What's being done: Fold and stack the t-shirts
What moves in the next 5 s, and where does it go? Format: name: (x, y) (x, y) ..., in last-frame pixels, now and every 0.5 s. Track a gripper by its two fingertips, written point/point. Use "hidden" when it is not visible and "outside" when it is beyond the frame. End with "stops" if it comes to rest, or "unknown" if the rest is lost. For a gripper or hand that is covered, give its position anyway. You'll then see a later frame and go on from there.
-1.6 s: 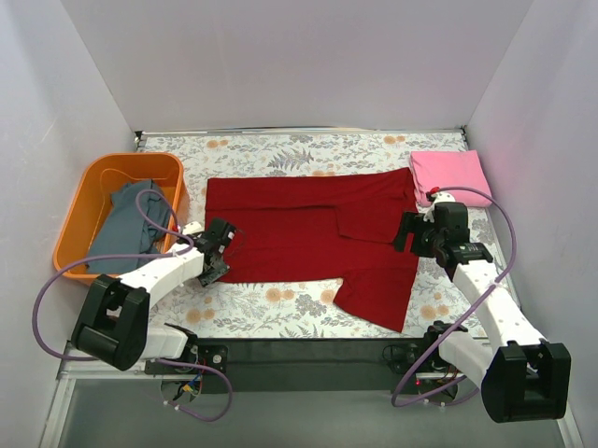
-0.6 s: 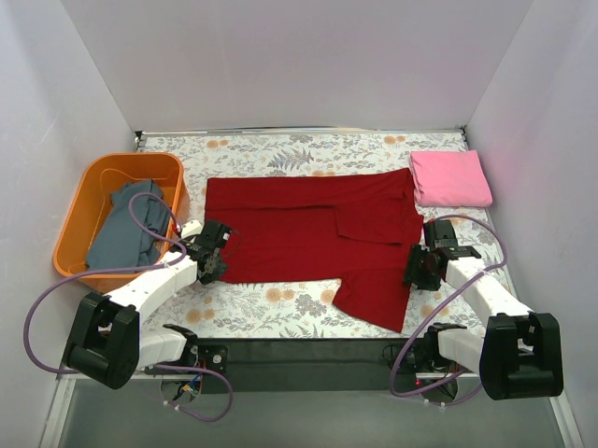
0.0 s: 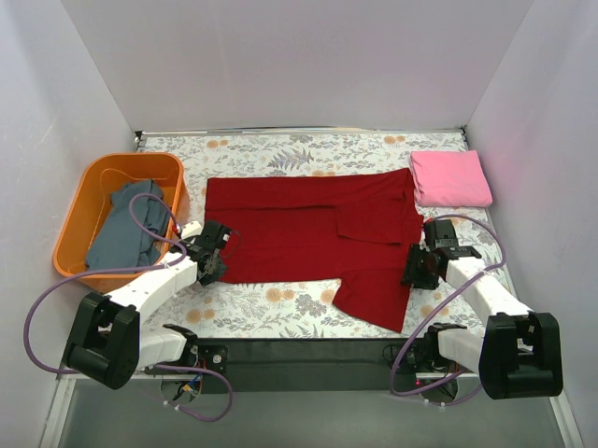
dark red t-shirt: (320, 235) (319, 233) (318, 231) (317, 223) (316, 213) (315, 210) stops
robot's left gripper: (214, 276)/(214, 276) (214, 276)/(214, 276) (214, 272)/(214, 272) (211, 246)/(211, 246) (210, 227)/(210, 227) (212, 219)/(212, 219) (213, 222)/(213, 222) (214, 222)/(214, 222) (213, 222)/(213, 222) (210, 224)/(214, 221) (207, 216)/(220, 208)
robot's right gripper: (402, 281)/(412, 285) (401, 291)/(407, 293) (409, 276)/(409, 276) (414, 227)/(414, 227) (410, 209)/(410, 209) (408, 205)/(408, 205) (403, 201)/(403, 201) (404, 199)/(404, 199) (403, 197)/(403, 197) (399, 193)/(406, 195) (413, 202)/(423, 205)

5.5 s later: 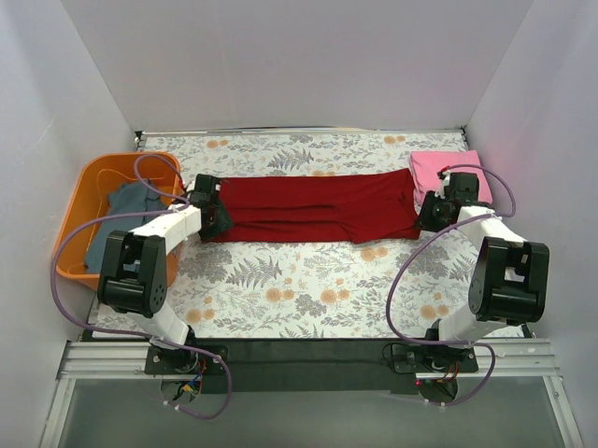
robot's left gripper: (216, 235)/(226, 229) (215, 239)/(224, 234) (214, 239)/(221, 235) (213, 241)/(222, 236) (207, 245)/(226, 235) (246, 229)/(268, 222) (338, 240)/(353, 235) (349, 244)/(360, 240) (358, 243)/(358, 243) (361, 239)/(361, 239) (361, 238)/(361, 238)
robot's right gripper: (415, 224)/(421, 226) (412, 234)/(416, 235) (418, 234)/(418, 234) (424, 232)/(426, 232) (399, 217)/(410, 218) (378, 231)/(389, 230) (401, 216)/(412, 218) (401, 214)/(411, 216) (402, 215)/(411, 217) (408, 221)/(415, 223) (410, 223)/(410, 223)

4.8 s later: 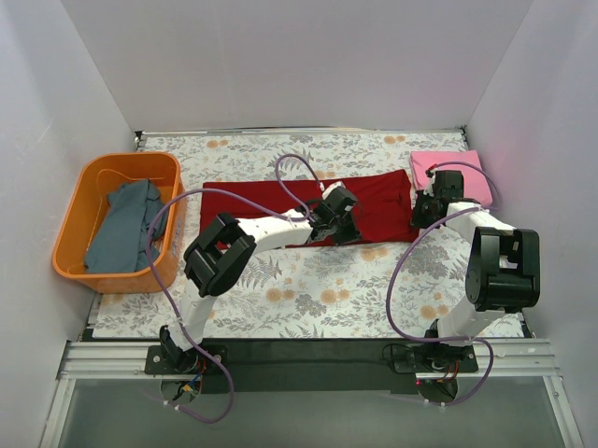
robot's left gripper: (360, 237)/(360, 237) (353, 207)/(353, 207) (342, 206)/(342, 206) (337, 200)/(337, 200) (336, 203)/(336, 203) (336, 204)/(336, 204) (334, 210)/(334, 210) (330, 210)/(336, 206) (294, 200)/(298, 198) (234, 237)/(236, 235) (223, 252)/(228, 248)
robot's right gripper: (410, 223)/(410, 223) (403, 190)/(403, 190) (396, 175)/(396, 175) (390, 174)/(390, 174) (390, 180)/(390, 180) (393, 173)/(393, 173) (394, 192)/(394, 192) (395, 192)/(402, 195) (373, 184)/(379, 186) (366, 202)/(372, 203) (375, 203)/(382, 206)

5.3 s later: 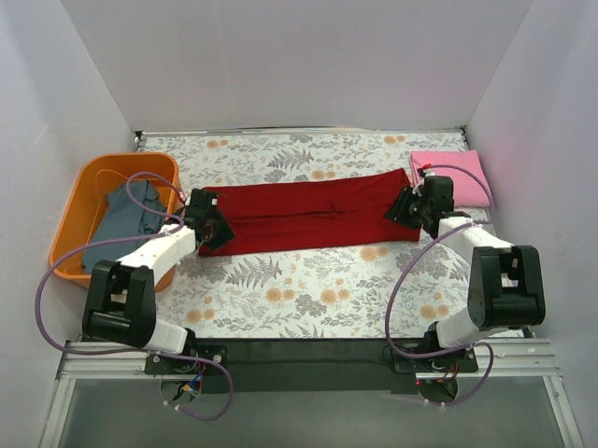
dark red t-shirt: (312, 215) (305, 207) (300, 201) (303, 204) (305, 207) (308, 212) (313, 219) (317, 226) stops
robot's left gripper: (226, 242)/(232, 238) (237, 246)/(243, 242) (266, 273)/(271, 268) (249, 249)/(258, 243) (236, 237)/(246, 232) (244, 245)/(256, 240) (297, 243)/(305, 242) (304, 251)/(308, 251) (305, 251)/(305, 251) (297, 250)/(300, 250) (282, 257)/(291, 257)
robot's right gripper: (386, 215)/(393, 217) (386, 216)/(394, 219) (379, 174)/(387, 175) (337, 194)/(346, 192) (295, 245)/(301, 241) (320, 259)/(326, 253) (355, 231)/(365, 227) (370, 241)/(382, 240) (369, 241)/(381, 240) (366, 242)/(377, 240) (362, 244)/(373, 242)

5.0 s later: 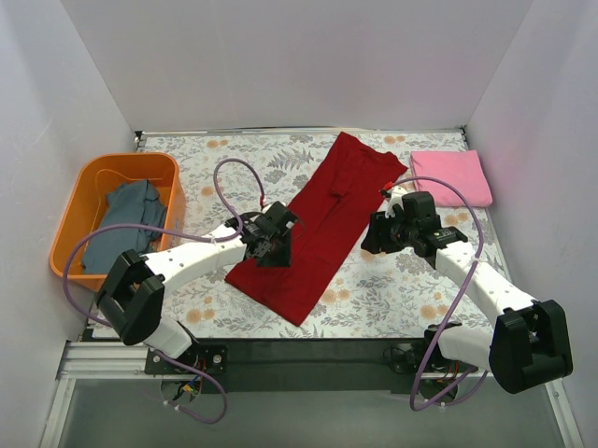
robot's left gripper: (276, 265)/(286, 265) (267, 288)/(273, 289) (267, 296)/(267, 296) (260, 302)/(267, 302) (235, 278)/(255, 272) (216, 278)/(236, 268) (218, 277)/(238, 267) (220, 281)/(238, 272) (221, 282)/(234, 275) (232, 275)/(232, 275) (222, 265)/(222, 265)
robot's right gripper: (362, 244)/(373, 242) (362, 244)/(373, 242) (362, 245)/(373, 243) (360, 247)/(370, 245) (316, 281)/(325, 272) (292, 319)/(298, 303) (294, 328)/(298, 313) (297, 317)/(297, 317) (297, 317)/(297, 317) (297, 317)/(297, 317) (279, 329)/(279, 329)

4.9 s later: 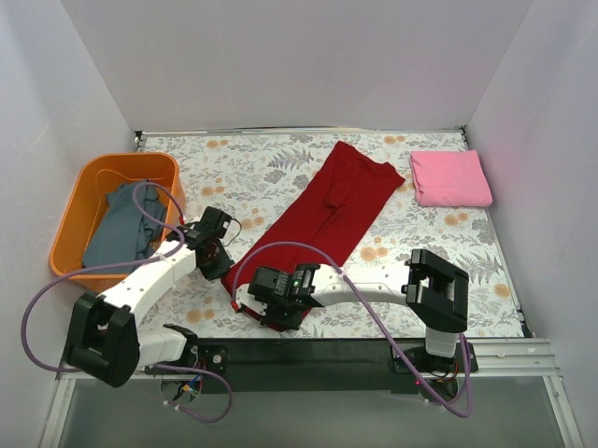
dark red t-shirt: (314, 233) (306, 239) (320, 229) (323, 224) stops
robot's left gripper: (224, 274)/(224, 274) (215, 253)/(215, 253) (259, 218)/(259, 218) (278, 201)/(278, 201) (283, 199)/(283, 199) (286, 202)/(287, 201) (266, 196)/(285, 186) (277, 239)/(288, 235) (275, 244)/(285, 240) stops
robot's right gripper: (286, 328)/(286, 328) (269, 325)/(269, 325) (319, 268)/(319, 268) (337, 245)/(337, 245) (343, 242)/(343, 242) (346, 246)/(348, 243) (337, 247)/(349, 233) (342, 243)/(354, 229) (354, 214)/(370, 206) (308, 217)/(314, 212) (331, 206)/(338, 204)

